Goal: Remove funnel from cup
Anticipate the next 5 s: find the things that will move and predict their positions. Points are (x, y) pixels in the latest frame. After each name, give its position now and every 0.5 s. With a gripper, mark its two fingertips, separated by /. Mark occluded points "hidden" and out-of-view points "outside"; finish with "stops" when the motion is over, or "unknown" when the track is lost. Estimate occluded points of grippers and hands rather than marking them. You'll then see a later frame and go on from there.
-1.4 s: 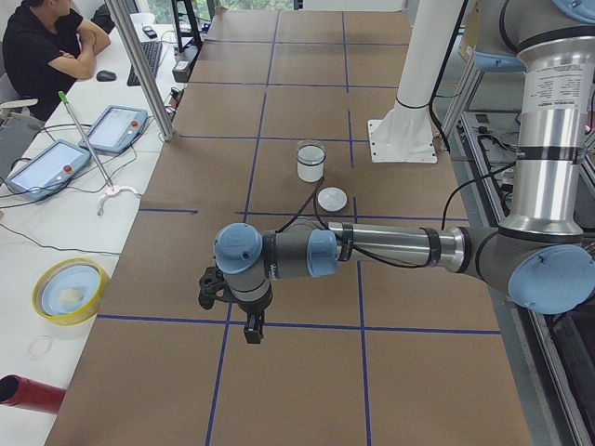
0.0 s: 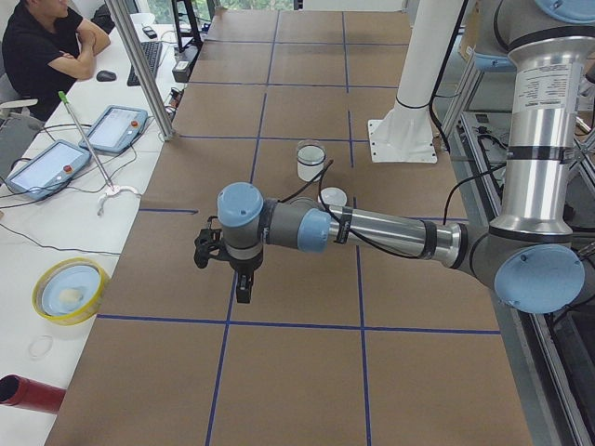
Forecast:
clear glass funnel: (311, 151) (311, 151) (311, 151) (311, 151) (311, 151) (311, 151) (311, 151) (311, 151) (311, 151) (294, 147) (276, 142)
robot's left gripper: (247, 296)/(251, 265) (251, 221)/(244, 196) (267, 167)/(251, 148) (290, 149)/(270, 138) (300, 148)/(281, 139) (303, 150)/(284, 142) (301, 152)/(288, 146) (301, 153)/(292, 150) (297, 151)/(296, 150) (298, 140)/(297, 140) (278, 124)/(277, 123)

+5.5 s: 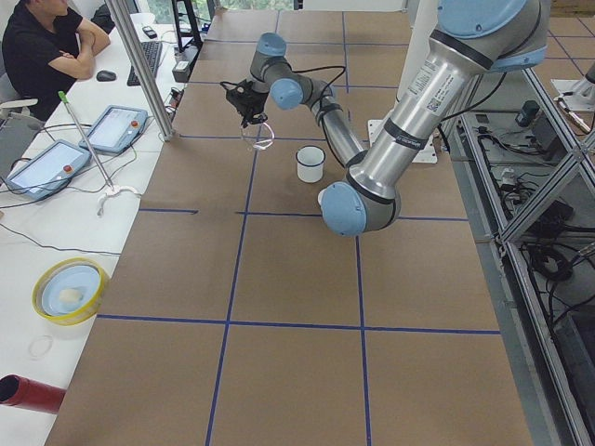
clear glass funnel: (258, 137) (233, 151) (234, 159) (235, 167) (235, 171) stops
robot's left gripper: (247, 127)/(246, 126) (220, 141)/(219, 140) (218, 155)/(217, 154) (222, 161)/(221, 160) (227, 163)/(227, 163) (235, 170)/(226, 159) (252, 172)/(237, 152) (281, 192)/(267, 173) (318, 201)/(304, 183) (338, 202)/(323, 186) (337, 200)/(324, 186)

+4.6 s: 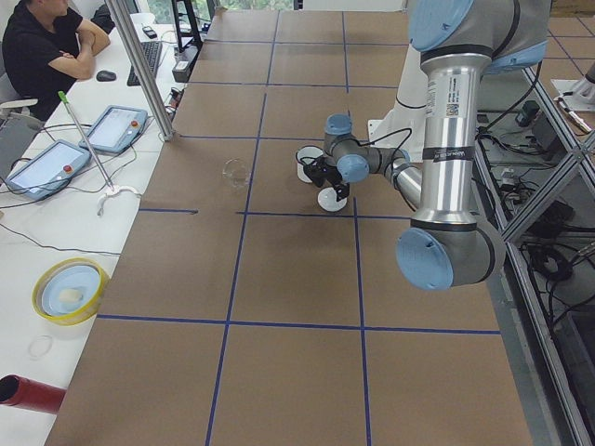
round white lid: (332, 199) (332, 199) (332, 199) (331, 197) (324, 180) (316, 163) (312, 155) stops
robot's left gripper: (338, 201)/(323, 186) (337, 199)/(324, 186) (334, 196)/(327, 189) (335, 197)/(329, 191) (334, 183)/(328, 178) (321, 160)/(315, 154) (313, 152)/(307, 147) (311, 150)/(306, 145) (314, 150)/(308, 145) stops

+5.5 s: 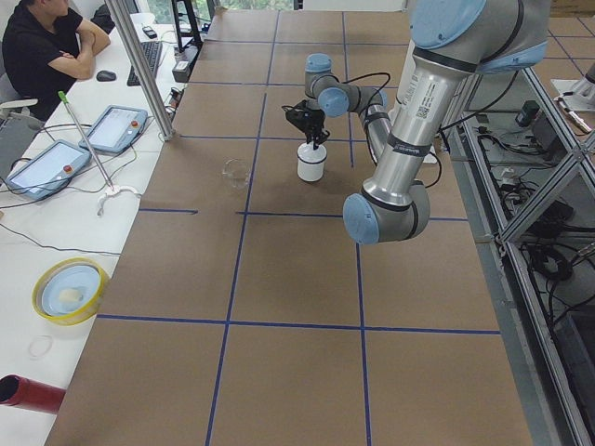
robot's left gripper: (315, 150)/(309, 145) (317, 153)/(307, 145) (306, 150)/(293, 135) (266, 172)/(263, 151) (236, 244)/(243, 218) (228, 301)/(239, 269) (226, 307)/(235, 273) (224, 309)/(233, 275) (225, 306)/(233, 272) (229, 308)/(237, 274) (233, 312)/(241, 278)

